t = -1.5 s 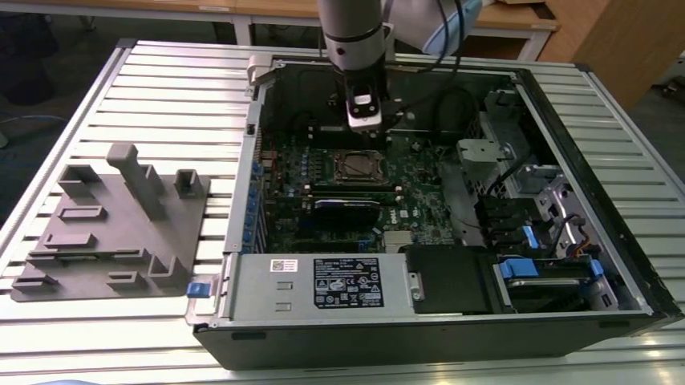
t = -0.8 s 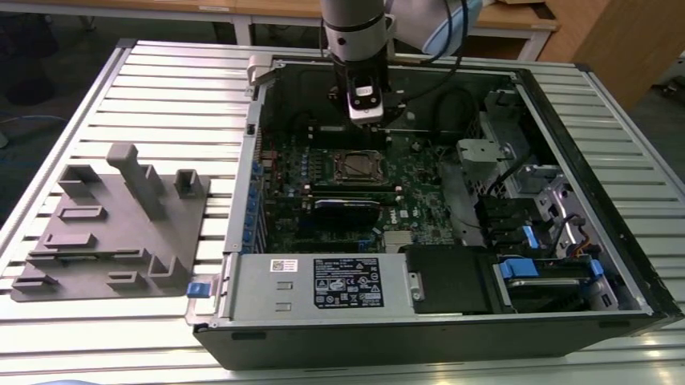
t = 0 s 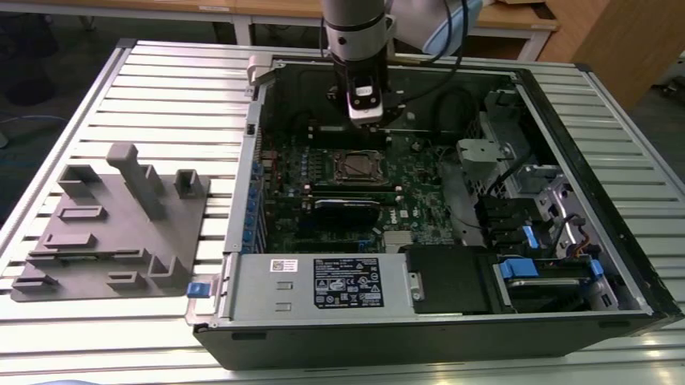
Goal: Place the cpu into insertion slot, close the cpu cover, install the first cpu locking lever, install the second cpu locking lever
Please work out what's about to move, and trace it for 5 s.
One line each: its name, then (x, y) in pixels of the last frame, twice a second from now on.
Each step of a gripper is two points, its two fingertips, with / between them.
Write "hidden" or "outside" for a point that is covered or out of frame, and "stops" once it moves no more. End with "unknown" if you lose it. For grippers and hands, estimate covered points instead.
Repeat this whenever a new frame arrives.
gripper: (370, 145)/(370, 145) (363, 146)/(363, 146) (363, 146)/(363, 146) (362, 147)/(362, 147) (360, 148)/(360, 148) (358, 150)/(358, 150) (357, 151)/(356, 151) (356, 156)/(355, 156) (357, 157)/(356, 157) (360, 157)/(360, 157) (362, 157)/(362, 157)

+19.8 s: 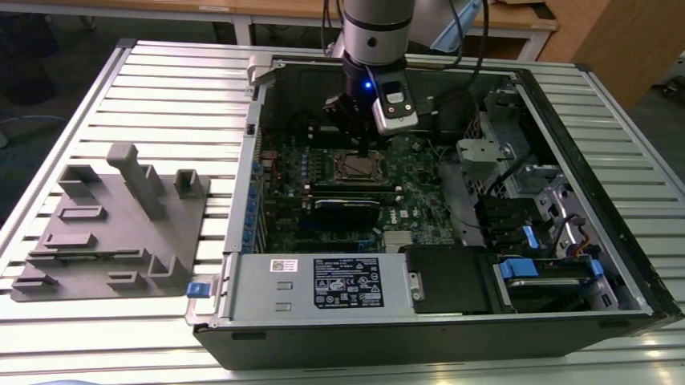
gripper: (366, 162)/(366, 162) (367, 165)/(366, 165) (367, 167)/(367, 167) (367, 167)/(367, 167) (367, 167)/(366, 167) (366, 169)/(366, 169) (365, 172)/(364, 172) (363, 173)/(363, 173) (359, 175)/(359, 175) (355, 177)/(354, 177) (351, 178)/(350, 178)

